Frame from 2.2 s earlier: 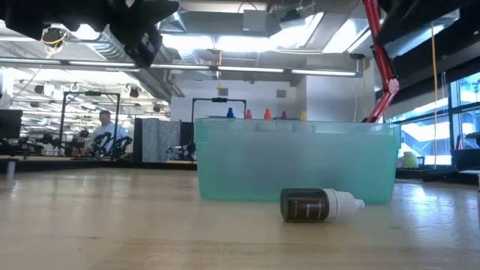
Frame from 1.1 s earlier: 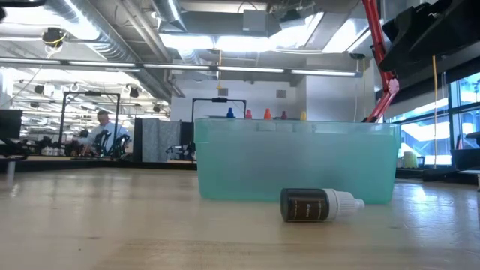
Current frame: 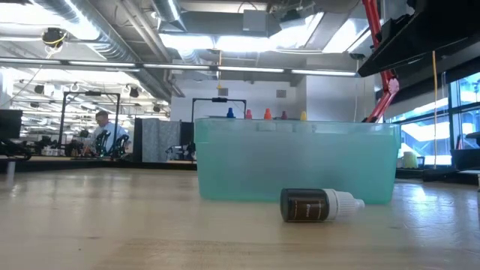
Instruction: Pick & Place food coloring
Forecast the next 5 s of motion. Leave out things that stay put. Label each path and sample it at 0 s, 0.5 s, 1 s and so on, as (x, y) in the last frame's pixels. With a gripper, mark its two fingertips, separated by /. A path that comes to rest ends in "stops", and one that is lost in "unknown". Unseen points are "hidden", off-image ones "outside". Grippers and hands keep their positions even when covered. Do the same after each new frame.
robot's left gripper: outside outside outside outside outside outside outside outside (220, 38)/(218, 33) (237, 118)/(235, 118) (229, 154)/(225, 155)
robot's right gripper: (372, 65)/(359, 74) (372, 65)/(359, 74) (372, 65)/(359, 74) (372, 65)/(359, 74) (372, 65)/(359, 73) (371, 65)/(358, 73) (371, 65)/(358, 74) (372, 66)/(358, 73) (380, 81)/(365, 84) (390, 93)/(374, 95) (395, 98)/(378, 99)

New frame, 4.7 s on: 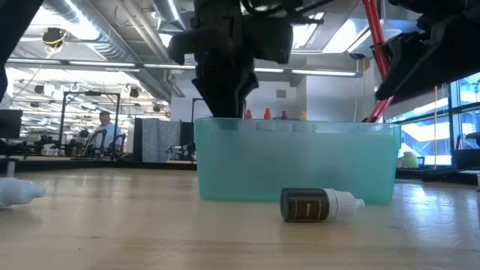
translucent green plastic bin: (297, 160) (297, 160) (297, 160) (290, 160) stops
robot's left gripper: (235, 139)/(232, 139) (230, 156)/(226, 157) (231, 154)/(226, 154) (227, 153)/(219, 154) (235, 85)/(230, 79) (259, 34)/(256, 19) (245, 33)/(240, 14) (243, 36)/(237, 17) (239, 42)/(233, 25) (233, 53)/(227, 37) (233, 53)/(227, 37)
robot's right gripper: (394, 97)/(377, 98) (397, 99)/(380, 100) (404, 100)/(384, 102) (422, 94)/(396, 102) outside/(424, 21) outside outside outside outside outside outside

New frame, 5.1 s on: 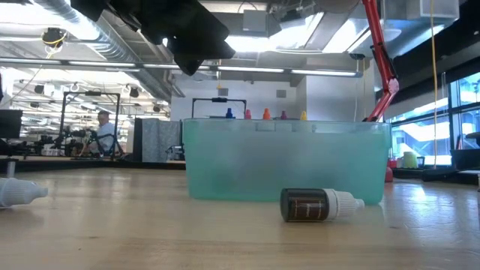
robot's left gripper: (233, 53)/(227, 37) (233, 53)/(227, 37) (233, 53)/(227, 37) (233, 54)/(227, 36) (233, 54)/(227, 37) (230, 58)/(224, 41) (230, 58)/(224, 42) (230, 58)/(224, 42) (235, 50)/(230, 31) (241, 36)/(232, 0) (129, 38)/(113, 2)
robot's right gripper: outside outside outside/(478, 96) (298, 86)/(294, 86) (284, 135)/(281, 134) (287, 153)/(284, 151) (285, 152)/(280, 150) (286, 117)/(281, 118) (367, 44)/(358, 50) (394, 66)/(383, 69) (391, 66)/(381, 69)

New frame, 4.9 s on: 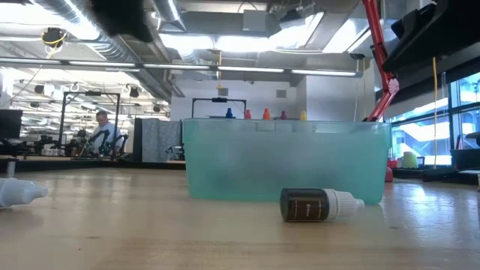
dark food coloring bottle with white cap: hidden hidden hidden hidden hidden (237, 63) (265, 113) hidden hidden hidden hidden
robot's left gripper: (157, 42)/(146, 12) (30, 92)/outside outside outside (28, 130)/(12, 129) (252, 38)/(253, 33) (263, 110)/(265, 109) (260, 153)/(262, 153) (259, 157)/(262, 157) (267, 139)/(271, 137) (268, 55)/(271, 50)
robot's right gripper: (393, 66)/(383, 70) (386, 66)/(378, 69) (382, 65)/(376, 69) (382, 65)/(376, 69) (383, 66)/(377, 70) (385, 70)/(378, 73) (387, 75)/(381, 77) (387, 75)/(381, 78) (387, 76)/(381, 78) (391, 77)/(383, 79) (432, 35)/(410, 49)

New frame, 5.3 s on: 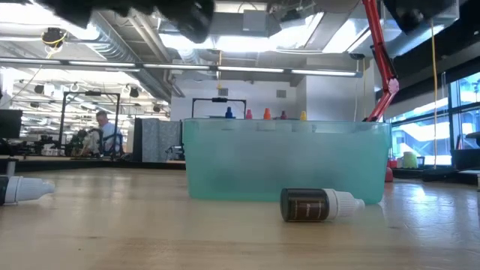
dark food coloring bottle with white cap: hidden hidden hidden hidden hidden (438, 111) (307, 96) hidden hidden hidden hidden
robot's left gripper: outside outside outside outside (212, 1)/outside (211, 3)/outside (210, 4)/outside (206, 19)/(194, 3) (206, 18)/(195, 3) (206, 18)/(195, 3) (171, 38)/(165, 17)
robot's right gripper: outside/(392, 8) outside outside/(443, 105) outside/(461, 169) outside/(463, 165) (449, 34)/(427, 43) (308, 81)/(305, 81) (287, 128)/(287, 127) (296, 152)/(296, 152) (297, 154)/(298, 154) (308, 91)/(308, 94)

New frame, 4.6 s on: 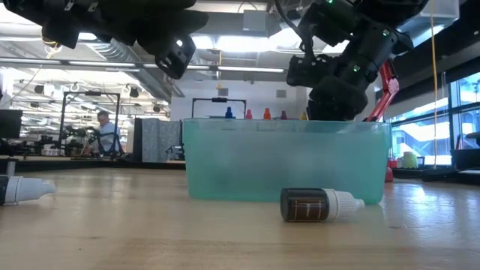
dark food coloring bottle with white cap: (19, 189) (19, 189) (19, 189) (19, 189) (19, 189) (19, 189) (19, 189) (19, 189) (19, 189) (17, 188) (80, 139)
robot's left gripper: (206, 18)/(195, 2) (151, 52)/(149, 33) (41, 100)/(48, 85) (31, 136)/(34, 122) (46, 145)/(50, 131) (48, 156)/(55, 130) (31, 167)/(31, 153) (37, 174)/(31, 166) (39, 177)/(30, 169) (20, 211)/(8, 215) (77, 169)/(74, 169)
robot's right gripper: (298, 154)/(298, 153) (318, 85)/(318, 88) (334, 88)/(334, 91) (340, 96)/(339, 97) (342, 97)/(341, 99) (349, 102)/(347, 103) stops

